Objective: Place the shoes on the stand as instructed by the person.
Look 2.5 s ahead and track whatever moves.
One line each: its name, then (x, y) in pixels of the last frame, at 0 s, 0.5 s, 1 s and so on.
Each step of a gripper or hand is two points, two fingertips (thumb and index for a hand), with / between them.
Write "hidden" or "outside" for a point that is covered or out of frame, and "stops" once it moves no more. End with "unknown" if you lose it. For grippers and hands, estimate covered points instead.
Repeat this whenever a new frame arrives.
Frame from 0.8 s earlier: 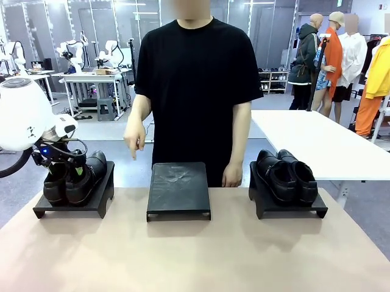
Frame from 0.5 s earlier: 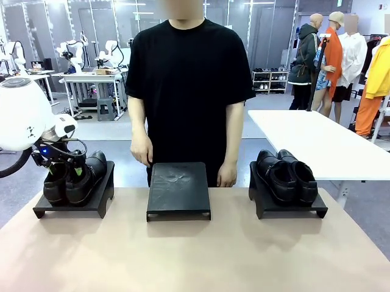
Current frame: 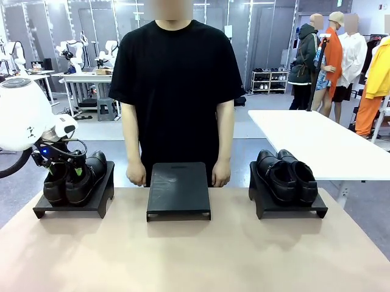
hand on the left: (144, 183)/(140, 186) (145, 186)/(141, 188) (154, 179)/(149, 182) (161, 177)/(157, 180) (164, 176)/(160, 179) (151, 179)/(147, 181)
hand on the right: (213, 184)/(217, 187) (215, 183)/(219, 186) (225, 182)/(228, 186) (230, 182)/(232, 186) (230, 182)/(232, 186) (215, 182)/(218, 186)
robot's left gripper: (79, 173)/(55, 172) (78, 165)/(54, 165) (43, 147)/(26, 158) outside outside outside

